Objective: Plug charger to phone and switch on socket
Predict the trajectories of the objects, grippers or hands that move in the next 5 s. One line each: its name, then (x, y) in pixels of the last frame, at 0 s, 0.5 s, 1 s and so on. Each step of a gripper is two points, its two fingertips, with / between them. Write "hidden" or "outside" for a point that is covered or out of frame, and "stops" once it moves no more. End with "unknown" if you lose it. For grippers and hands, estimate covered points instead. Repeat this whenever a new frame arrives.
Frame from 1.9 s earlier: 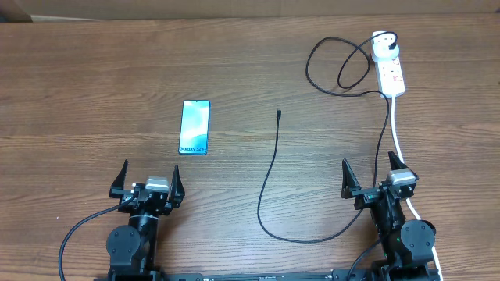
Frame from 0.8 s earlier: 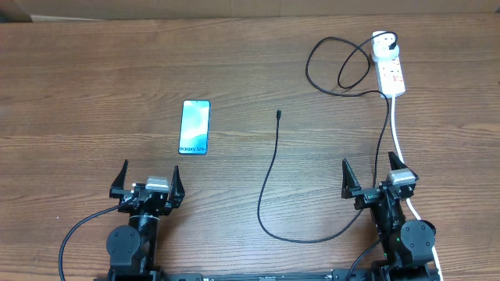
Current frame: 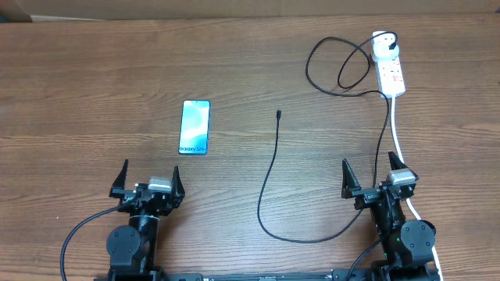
robot's left gripper: (128, 162)/(171, 168) (129, 162)/(173, 167) (133, 162)/(177, 166) (129, 149)/(174, 155) (126, 124)/(172, 135) (134, 112)/(178, 123) (151, 93)/(191, 99) (170, 106)/(202, 104) (175, 120)/(203, 120) (177, 115)/(205, 114) (179, 123)/(207, 122)
robot's right gripper: (346, 162)/(388, 153) (346, 162)/(388, 153) (345, 163)/(386, 155) (344, 167)/(385, 156) (346, 169)/(388, 157) (344, 150)/(386, 140) (336, 121)/(377, 119) (329, 120)/(367, 120) stops

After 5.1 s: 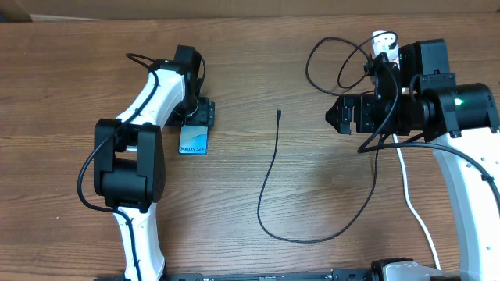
blue-screen Galaxy smartphone: (195, 127) (195, 127) (194, 131) (194, 132) (203, 126) (232, 129) (246, 128) (252, 124) (256, 119) (256, 117) (252, 113)
robot's left gripper: (179, 125)/(207, 125) (181, 128)/(207, 128) (183, 128)/(205, 128) (180, 129)/(203, 129) (190, 129)/(213, 124) (228, 134)/(246, 119) (240, 139)/(254, 116) (248, 131)/(259, 106) (250, 130)/(260, 104) (251, 128)/(261, 102) (249, 117)/(260, 95)
robot's right gripper: (329, 118)/(367, 117) (329, 117)/(367, 117) (329, 117)/(367, 116) (328, 116)/(367, 115) (328, 116)/(367, 115) (329, 117)/(367, 116) (329, 117)/(367, 117) (329, 117)/(367, 117) (329, 117)/(367, 117) (329, 117)/(367, 117) (321, 114)/(357, 114)

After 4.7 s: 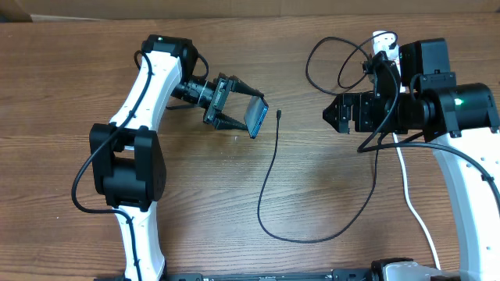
blue-screen Galaxy smartphone: (255, 116) (249, 111) (248, 109) (250, 107) (249, 104) (249, 103) (248, 102) (248, 102) (250, 102) (267, 97) (279, 82)
robot's left gripper: (250, 125)/(260, 100) (243, 117)/(255, 98) (241, 118)/(252, 96) (246, 115)/(255, 91) (246, 112)/(256, 88) (247, 112)/(256, 88) (247, 112)/(256, 88) (246, 111)/(255, 86) (247, 110)/(255, 86) (246, 115)/(259, 76) (245, 95)/(258, 66)
robot's right gripper: (326, 116)/(364, 116) (313, 113)/(346, 112) (271, 101)/(303, 100) (256, 99)/(281, 104) (247, 103)/(267, 109) (245, 108)/(260, 112) (252, 105)/(256, 106) (255, 105)/(255, 105) (257, 104)/(257, 104) (275, 101)/(275, 101) (291, 89)/(291, 89)

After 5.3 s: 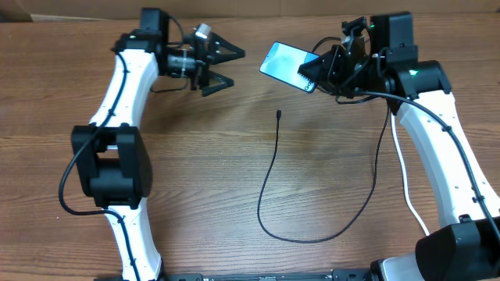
blue-screen Galaxy smartphone: (291, 67) (288, 63) (290, 54) (278, 54) (261, 58) (242, 65) (240, 68) (240, 70) (239, 69) (237, 67) (224, 67)
robot's left gripper: (230, 80)/(239, 54) (191, 65)/(211, 49) (224, 77)/(233, 61) (246, 73)/(243, 52) (247, 68)/(238, 42) (248, 64)/(240, 42) (246, 64)/(240, 47) (245, 63)/(242, 52) (243, 60)/(242, 56) (240, 53)/(240, 53) (217, 49)/(217, 49)
robot's right gripper: (301, 72)/(301, 72) (301, 67)/(301, 67) (308, 61)/(308, 61) (289, 59)/(289, 59) (266, 66)/(266, 66) (254, 70)/(254, 70) (252, 77)/(252, 77) (253, 80)/(253, 80) (253, 83)/(253, 83) (250, 83)/(254, 87) (248, 83)/(264, 94)

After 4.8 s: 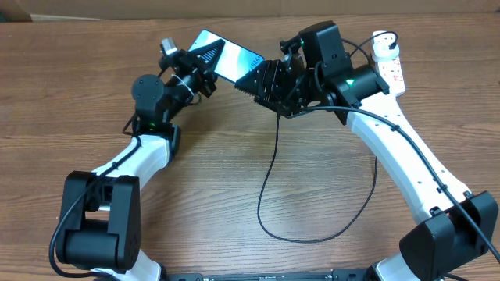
blue-screen Galaxy smartphone: (226, 59) (221, 83) (225, 107) (213, 106) (210, 106) stops
black charger cable plug: (279, 115) (279, 115) (279, 115) (279, 115) hidden hidden hidden hidden hidden hidden (259, 123)
robot's left gripper: (221, 44)/(221, 44) (219, 75)/(219, 74) (232, 99)/(232, 99) (222, 100)/(222, 100) (218, 98)/(218, 98) stops
robot's right gripper: (241, 88)/(256, 99) (275, 90)/(292, 99) (288, 101)/(307, 106) (289, 105)/(301, 107) (281, 125)/(294, 124) (275, 122)/(286, 120) (275, 123)/(284, 122) (275, 121)/(281, 121) (287, 128)/(287, 128) (281, 118)/(281, 118) (275, 124)/(275, 124)

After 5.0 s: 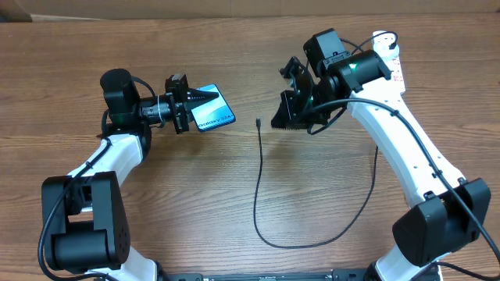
blue-screen Galaxy smartphone: (209, 108) (195, 103) (189, 100) (189, 99) (188, 98) (188, 98) (188, 98) (188, 100) (188, 100) (187, 102) (184, 98)
black charger cable plug: (259, 123) (259, 123) (259, 123) hidden hidden hidden hidden hidden hidden hidden (241, 132)
robot's left gripper: (218, 98)/(218, 98) (201, 93)/(201, 93) (194, 89)/(194, 88) (192, 88)/(192, 88) (193, 88)/(192, 88) (193, 88)/(193, 88) (193, 88)/(193, 88) (193, 89)/(193, 89) (193, 89)/(193, 89) (194, 91)/(194, 91) (190, 77)/(190, 77)
robot's right gripper: (275, 124)/(275, 124) (273, 110)/(286, 110) (263, 125)/(277, 122) (256, 126)/(268, 124) (255, 129)/(266, 126) (255, 130)/(265, 128) (259, 130)/(259, 130) (272, 130)/(272, 130) (264, 121)/(264, 121) (255, 131)/(255, 131) (242, 146)/(242, 146)

